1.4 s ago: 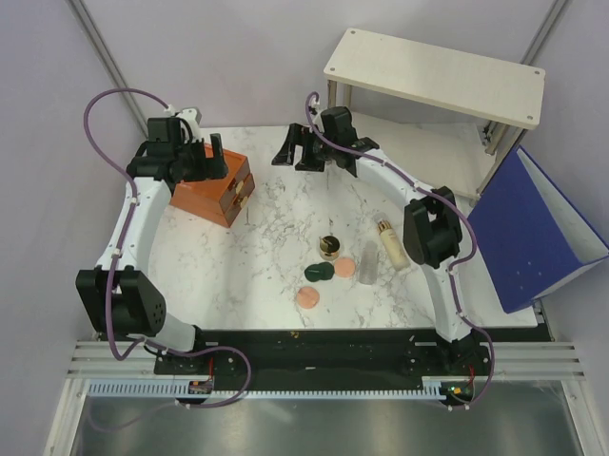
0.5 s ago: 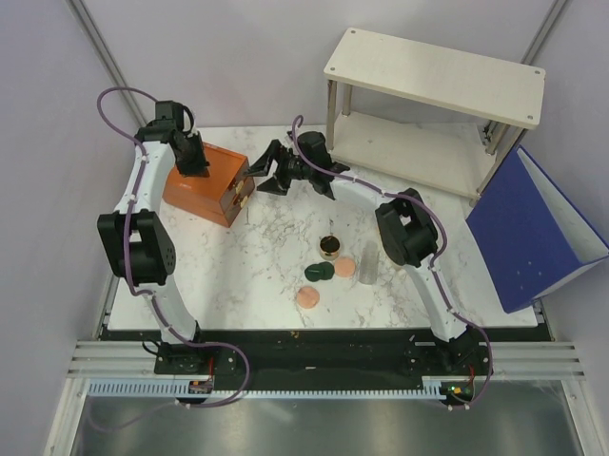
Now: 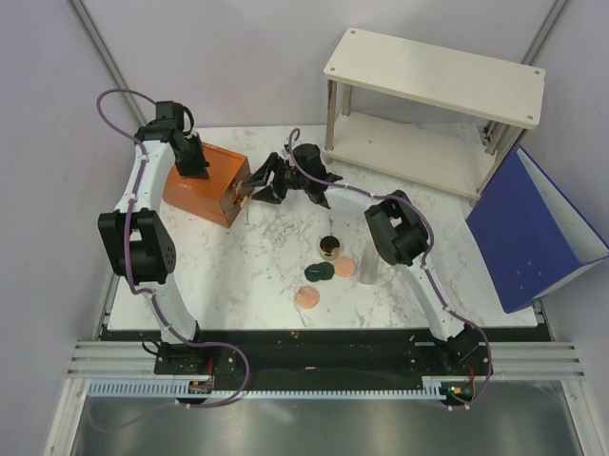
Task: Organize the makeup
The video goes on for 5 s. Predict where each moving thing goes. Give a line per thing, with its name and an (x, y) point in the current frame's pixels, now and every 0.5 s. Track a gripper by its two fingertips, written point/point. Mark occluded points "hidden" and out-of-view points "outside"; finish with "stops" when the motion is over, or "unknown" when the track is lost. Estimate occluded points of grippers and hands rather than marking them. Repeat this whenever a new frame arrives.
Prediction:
deep clear drawer: (208, 179) (208, 179) (208, 179) (208, 179) (209, 179) (224, 183) (245, 190) (253, 192) (261, 194) stops
robot's right gripper: (243, 186)/(252, 198) (239, 188)/(247, 200) (237, 185)/(244, 195) (237, 183)/(240, 189) (237, 185)/(241, 189) (256, 188)/(260, 191) (280, 196)/(283, 197) (288, 199)/(290, 199) (294, 199)/(297, 200) (316, 196)/(330, 198) (373, 231)/(395, 228)

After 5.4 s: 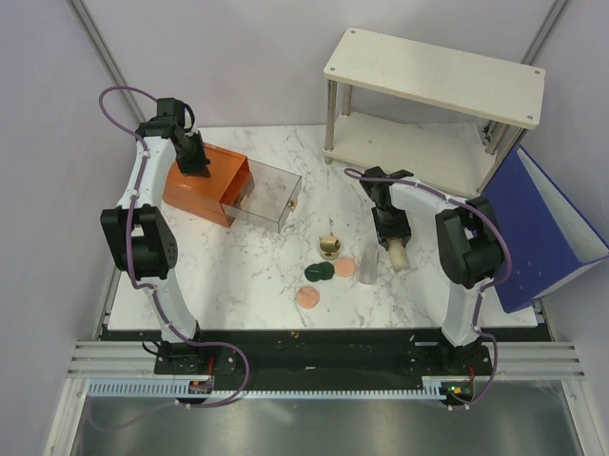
cream bottle with gold collar: (395, 244) (370, 212) (316, 155) (265, 168) (265, 179) (266, 190) (266, 196) stops
clear plastic bottle: (368, 263) (368, 263) (368, 263) (368, 263) (368, 263) (368, 263) (368, 263) (368, 263) (369, 263) (371, 262) (338, 200)
robot's right gripper: (390, 249)/(402, 247) (365, 204)/(377, 202) (309, 159)/(320, 156) (259, 178)/(270, 175) (262, 190)/(272, 187) (262, 198)/(274, 195) (255, 195)/(274, 190) (337, 167)/(362, 169) (360, 259)/(383, 257) (363, 265)/(376, 264) (335, 203)/(347, 202)

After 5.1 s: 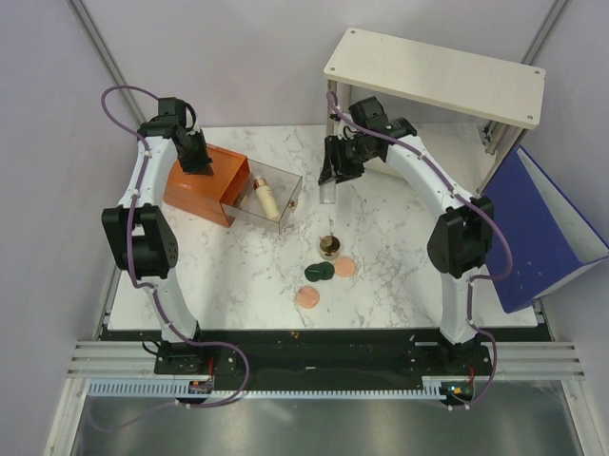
deep clear drawer: (263, 195) (263, 195) (263, 195) (263, 195) (263, 195) (263, 195) (263, 195) (223, 183) (211, 180) stops
cream bottle with gold collar: (266, 197) (266, 197) (266, 197) (266, 197) (266, 197) (266, 197) (266, 197) (229, 184) (219, 182) hidden hidden
clear plastic bottle: (328, 182) (268, 171) (253, 185) (243, 188) (244, 191) (248, 193) (248, 193) hidden hidden hidden hidden
robot's right gripper: (321, 183)/(331, 183) (260, 172)/(269, 173) (247, 184)/(256, 185) (247, 188)/(264, 189) (280, 167)/(280, 167) (319, 187)/(319, 187) (301, 193)/(301, 193) (260, 180)/(260, 180) (241, 180)/(241, 180) (241, 180)/(241, 181) (237, 178)/(238, 181)

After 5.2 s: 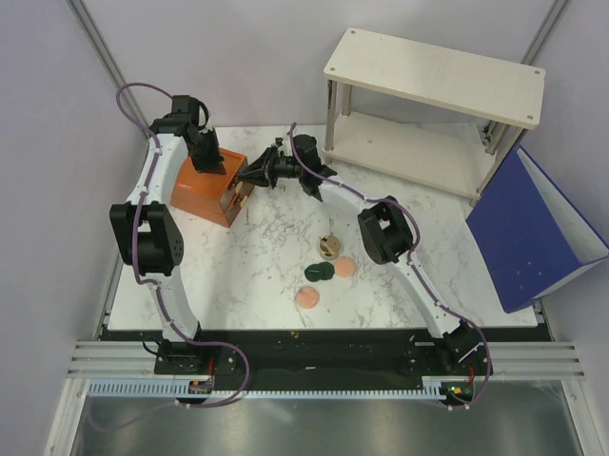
shallow clear drawer: (216, 193) (216, 193) (216, 193) (216, 193) (215, 193) (215, 193) (218, 194) (234, 198) (259, 205) (265, 206) (265, 206)
robot's right gripper: (237, 178)/(238, 181) (259, 185)/(266, 197) (245, 200)/(253, 210) (244, 205)/(251, 214) (242, 197)/(249, 208) (240, 195)/(247, 204) (243, 197)/(249, 202) (264, 202)/(271, 205) (294, 207)/(303, 210) (306, 198)/(321, 201) (323, 229)/(347, 222)

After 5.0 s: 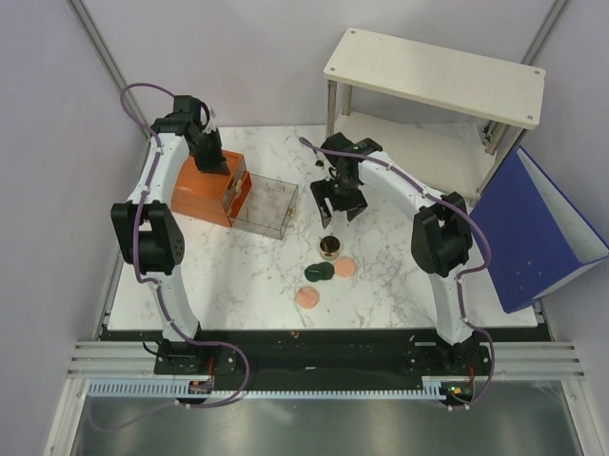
gold-lidded jar: (329, 247) (331, 246) (333, 242) (294, 200) (266, 190) (258, 208) stops
dark green puff: (314, 273) (314, 273) (314, 273) (314, 273) (314, 273) (314, 273) (314, 273) (314, 273) (316, 271) (304, 244) (278, 210)
dark green puff: (325, 271) (325, 271) (325, 271) (325, 271) (325, 271) (325, 271) (325, 271) (325, 271) (324, 272) (310, 245) (284, 211)
peach round puff: (344, 267) (344, 267) (344, 267) (344, 267) (344, 267) (344, 267) (344, 267) (344, 267) (338, 267) (322, 241) (297, 208)
robot's right gripper: (324, 227)/(347, 221) (322, 251)/(346, 240) (326, 250)/(343, 244) (280, 191)/(297, 190) (255, 208)/(271, 208) (252, 205)/(273, 205) (284, 181)/(306, 181) (321, 270)/(341, 264) (323, 270)/(325, 269) (320, 251)/(320, 251) (283, 192)/(283, 192)

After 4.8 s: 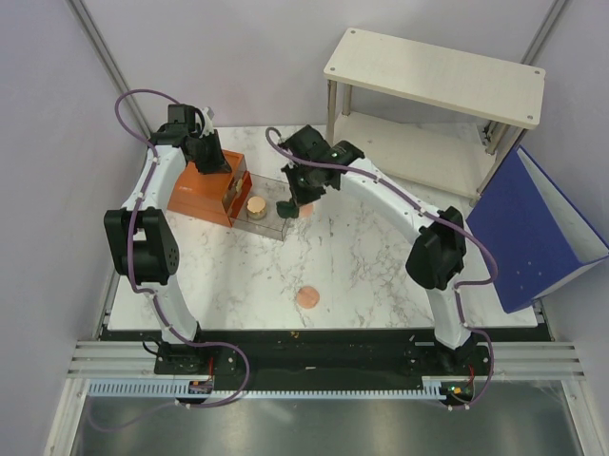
dark green puff: (285, 209) (264, 211) (260, 220) stops
dark green puff: (291, 210) (269, 212) (266, 220) stops
peach round puff: (304, 207) (280, 210) (278, 217) (278, 218) (278, 218) (278, 218) hidden hidden (278, 218) stops
peach round puff: (307, 297) (307, 297) (307, 297) (307, 297) (307, 297) (301, 276) (285, 236) (278, 222) (271, 215) stops
robot's right gripper: (295, 207)/(295, 207) (272, 208)/(272, 208) (266, 211)/(284, 207) (297, 241)/(314, 232) (302, 298)/(313, 285) (313, 287)/(313, 287) (291, 233)/(291, 233) (284, 193)/(284, 193) (271, 204)/(291, 196) (297, 198)/(297, 198) (290, 203)/(290, 203)

